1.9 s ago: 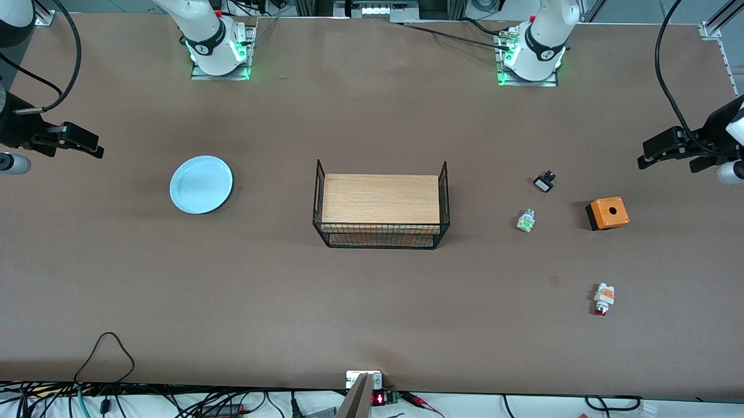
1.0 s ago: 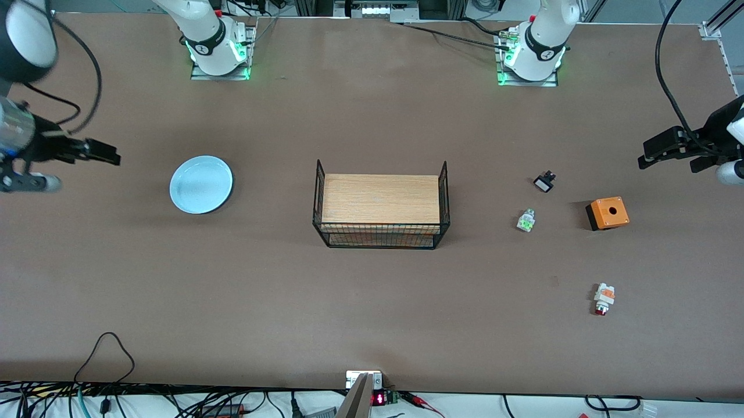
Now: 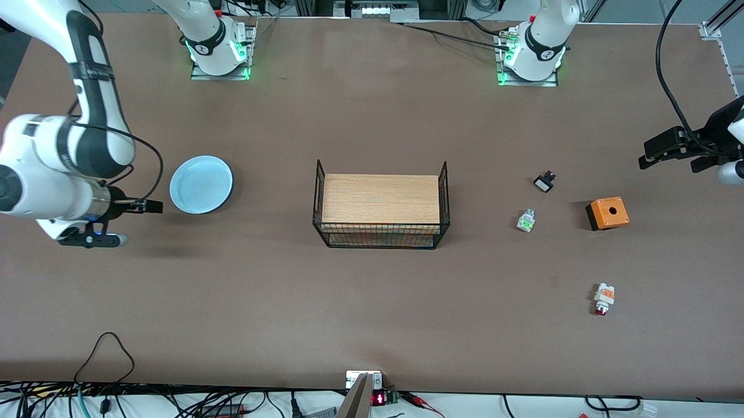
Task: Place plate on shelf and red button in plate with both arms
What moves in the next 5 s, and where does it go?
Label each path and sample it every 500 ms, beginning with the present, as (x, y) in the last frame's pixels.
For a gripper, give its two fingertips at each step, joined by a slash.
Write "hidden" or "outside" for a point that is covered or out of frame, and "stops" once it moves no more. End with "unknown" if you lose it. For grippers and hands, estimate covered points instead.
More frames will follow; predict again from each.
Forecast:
light blue plate: (201, 185) (201, 185) (201, 185) (201, 185) (201, 185) (200, 186) (198, 188) (196, 186) (196, 183) (222, 178) (272, 172)
robot's right gripper: (125, 207)/(160, 209) (147, 198)/(177, 199) (153, 189)/(182, 190) (158, 186)/(182, 187) (167, 185)/(175, 185) (170, 184)/(171, 184) (166, 184)/(167, 184) (149, 181)/(150, 181) (147, 178)/(148, 178) (175, 162)/(176, 162) (229, 146)/(230, 147)

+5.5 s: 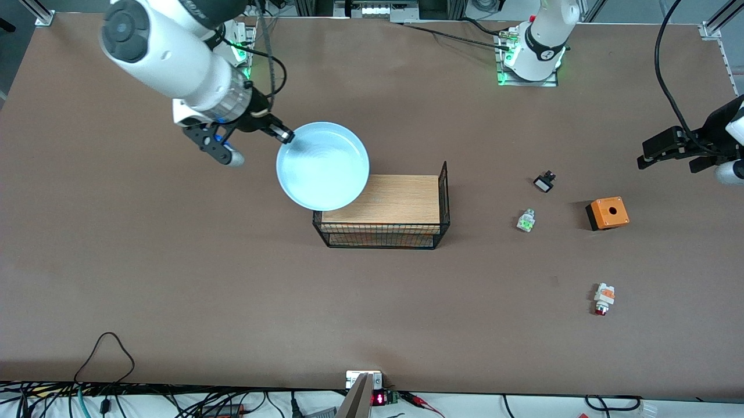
light blue plate: (323, 166) (345, 174) (367, 181) (378, 188) stops
robot's left gripper: (640, 164)/(688, 168) (640, 164)/(688, 168) (640, 164)/(688, 168) (642, 166)/(690, 169) (642, 166)/(690, 170) (643, 167)/(691, 170) (644, 174)/(690, 176) (652, 181)/(697, 181) (644, 196)/(685, 195) (633, 241)/(669, 237) (617, 263)/(651, 260)
robot's right gripper: (290, 137)/(290, 138) (335, 139)/(335, 140) (347, 149)/(348, 150) (350, 162)/(351, 163) (347, 169)/(348, 170) (324, 170)/(342, 185) (273, 168)/(305, 185) (198, 184)/(239, 189) (114, 196)/(156, 198) (87, 182)/(128, 185) (89, 175)/(130, 176)

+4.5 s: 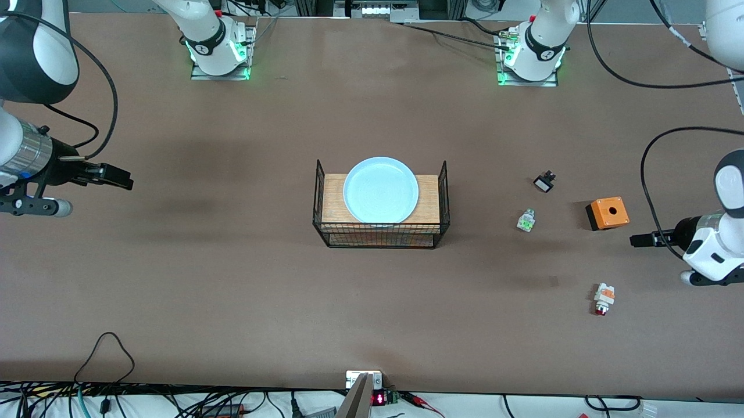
red button with white body: (603, 298) (603, 298) (603, 298) (603, 298) (603, 298) (603, 298) (603, 298) (604, 288) (617, 274) (641, 260) (665, 247)
robot's left gripper: (633, 241)/(669, 237) (616, 263)/(650, 260) (599, 282)/(631, 282) (594, 305)/(627, 307) (593, 313)/(626, 315) (594, 313)/(627, 314) (595, 313)/(619, 314) (598, 297)/(609, 298) (603, 285)/(614, 286) (640, 282)/(653, 284) (663, 265)/(676, 265)
robot's right gripper: (88, 181)/(129, 185) (89, 175)/(130, 176) (75, 161)/(118, 161) (66, 159)/(110, 160) (69, 154)/(113, 154) stops

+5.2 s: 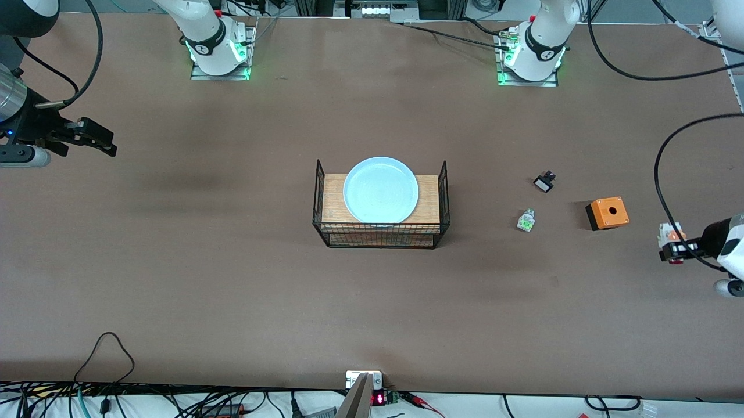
red button with white body: (672, 243) (616, 210) (567, 182) hidden hidden hidden hidden (382, 189) stops
robot's left gripper: (662, 256)/(676, 256) (634, 224)/(648, 222) (545, 196)/(559, 192) (456, 181)/(469, 174) (412, 193)/(423, 186) (396, 200)/(406, 194) (386, 195)/(397, 189) (381, 200)/(391, 194) (380, 202)/(391, 196) (372, 207)/(400, 190) (385, 202)/(418, 180)

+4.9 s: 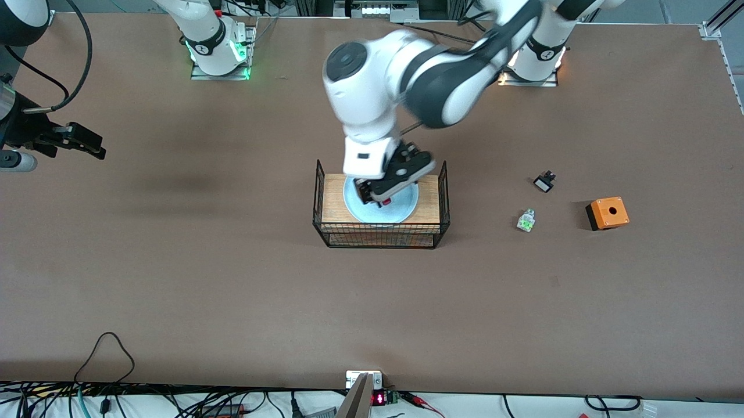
robot's left gripper: (379, 203)/(412, 182) (481, 188)/(522, 164) (627, 198)/(669, 175) (700, 199)/(739, 184) (703, 199)/(737, 182) (694, 166)/(730, 150) (643, 153)/(683, 142) (629, 150)/(672, 149) (654, 163)/(699, 163) (660, 164)/(709, 168) (635, 189)/(680, 191)

